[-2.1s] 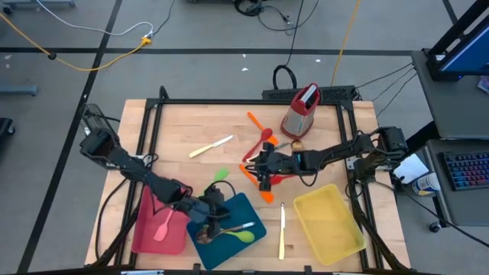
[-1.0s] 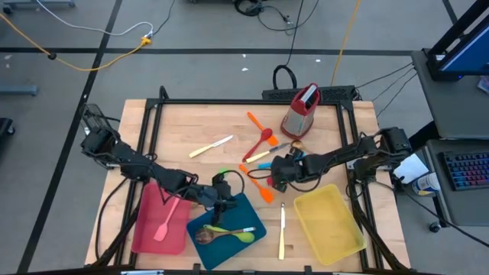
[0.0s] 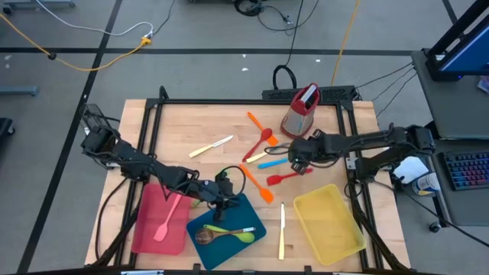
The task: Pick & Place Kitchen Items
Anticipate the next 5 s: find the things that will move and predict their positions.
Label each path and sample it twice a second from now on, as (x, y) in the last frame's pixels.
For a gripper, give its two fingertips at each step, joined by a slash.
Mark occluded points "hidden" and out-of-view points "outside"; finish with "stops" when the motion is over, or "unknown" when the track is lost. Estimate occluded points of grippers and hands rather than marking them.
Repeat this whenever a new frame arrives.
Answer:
small brass ladle: hidden hidden (311, 153) (311, 154) (309, 155) (299, 156) (280, 154) (271, 159) (261, 163) (253, 168) (249, 169)
robot's left gripper: (241, 200)/(241, 205) (241, 200)/(241, 205) (242, 194)/(243, 199) (243, 194)/(243, 199) (242, 194)/(242, 199) (242, 194)/(242, 199) (244, 185)/(244, 191) (252, 178)/(252, 184) (255, 168)/(256, 174) (256, 168)/(257, 173) (257, 174)/(257, 180)
robot's right gripper: (302, 153)/(307, 145) (306, 153)/(312, 147) (306, 152)/(312, 146) (306, 150)/(308, 148) (304, 147)/(304, 147) (299, 151)/(299, 151) (272, 149)/(273, 149) (265, 155)/(265, 154) (260, 160)/(260, 159) (249, 164)/(249, 163) (248, 164)/(248, 163)

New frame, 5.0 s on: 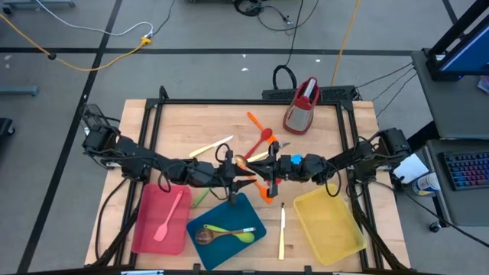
small brass ladle: (249, 169) (251, 167) (251, 167) (251, 168) (251, 168) (251, 168) (250, 168) (248, 169) (240, 172) (227, 186) (216, 201)
robot's left gripper: (257, 174)/(257, 180) (258, 168)/(259, 173) (258, 167)/(259, 173) (255, 166)/(256, 171) (257, 167)/(258, 172) (258, 164)/(259, 169) (260, 162)/(261, 167) (259, 168)/(259, 169) (248, 174)/(248, 175) (234, 197)/(234, 198) (228, 215)/(228, 216)
robot's right gripper: (248, 164)/(248, 163) (250, 162)/(250, 161) (250, 162)/(250, 162) (250, 163)/(250, 162) (250, 163)/(250, 162) (250, 163)/(250, 162) (250, 163)/(250, 162) (249, 165)/(249, 162) (251, 169)/(252, 161) (256, 165)/(258, 156) (255, 160)/(257, 152)

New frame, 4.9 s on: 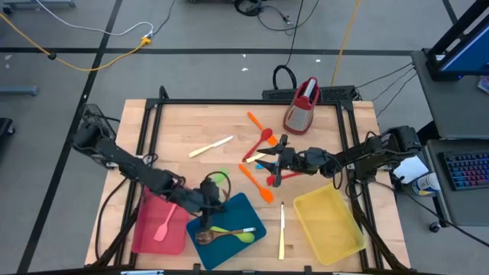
small brass ladle: (217, 198) (216, 213) (222, 214) (223, 216) (224, 218) stops
robot's left gripper: (228, 211)/(228, 212) (220, 222)/(220, 223) (221, 219)/(221, 221) (222, 220)/(223, 222) (221, 221)/(223, 226) (230, 225)/(232, 231) (243, 215)/(245, 222) (248, 186)/(250, 192) (256, 151)/(259, 157) (255, 143)/(257, 147) (255, 143)/(258, 147)
robot's right gripper: (255, 159)/(257, 151) (255, 164)/(257, 156) (256, 165)/(257, 157) (256, 166)/(258, 159) (257, 173)/(258, 165) (257, 179)/(258, 167) (258, 180)/(259, 168) (262, 179)/(263, 168) (275, 172)/(277, 161) stops

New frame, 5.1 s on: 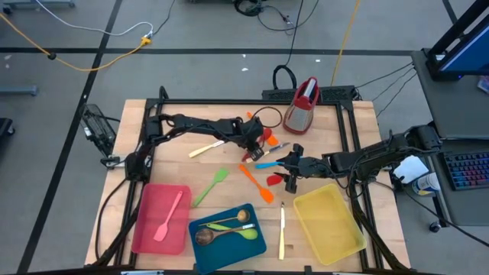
red spoon: (258, 144) (258, 143) (256, 143) (252, 163) (246, 188) (235, 219) (231, 234) (228, 246) stops
robot's left gripper: (254, 143)/(257, 147) (255, 144)/(256, 146) (256, 142)/(257, 144) (248, 156)/(249, 158) (242, 190)/(243, 192) (235, 221)/(235, 223) (230, 234)/(230, 237) (228, 247)/(228, 250) (231, 246)/(232, 250) (236, 239)/(236, 247) (232, 208)/(232, 217)

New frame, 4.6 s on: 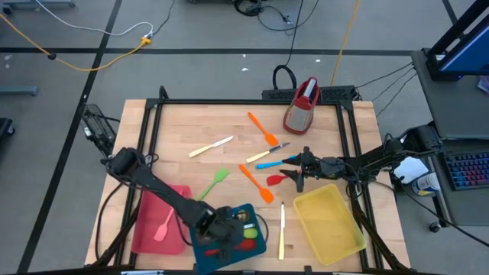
red spoon: (231, 247) (231, 247) (231, 247) (231, 247) (231, 247) (231, 247) (231, 247) (232, 248) (232, 250) (224, 230) (222, 225)
teal tray: (228, 238) (228, 238) (228, 238) (228, 238) (228, 238) (228, 238) (228, 238) (228, 239) (228, 239) (222, 229) (219, 238)
robot's left gripper: (237, 236)/(237, 244) (229, 198)/(230, 207) (224, 171)/(223, 179) (230, 178)/(228, 185) (231, 196)/(229, 203) (229, 199)/(227, 206) (228, 191)/(227, 198) (235, 194)/(233, 201) (240, 203)/(237, 210) (241, 196)/(239, 203) (243, 194)/(241, 201)

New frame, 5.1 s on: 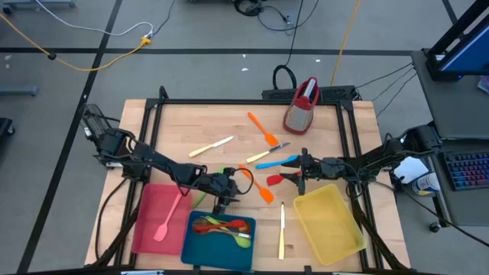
cream-handled knife: (211, 147) (211, 147) (211, 147) (211, 147) (211, 147) (211, 147) (211, 147) (211, 147) (220, 152) (231, 159) (242, 167)
robot's left gripper: (242, 194)/(240, 201) (243, 181)/(242, 189) (240, 161)/(241, 167) (219, 174)/(222, 179) (212, 157)/(215, 163) (207, 143)/(210, 149) (207, 143)/(210, 149) (205, 148)/(208, 153) (217, 149)/(218, 151) (244, 148)/(245, 151) (246, 166)/(246, 170)
robot's right gripper: (280, 173)/(281, 165) (280, 174)/(281, 164) (285, 175)/(285, 166) (284, 170)/(285, 160) (284, 169)/(285, 160) (284, 169)/(285, 160) (284, 169)/(285, 160) (284, 169)/(285, 160) (284, 169)/(285, 160) (277, 165)/(278, 156) (252, 166)/(254, 156)

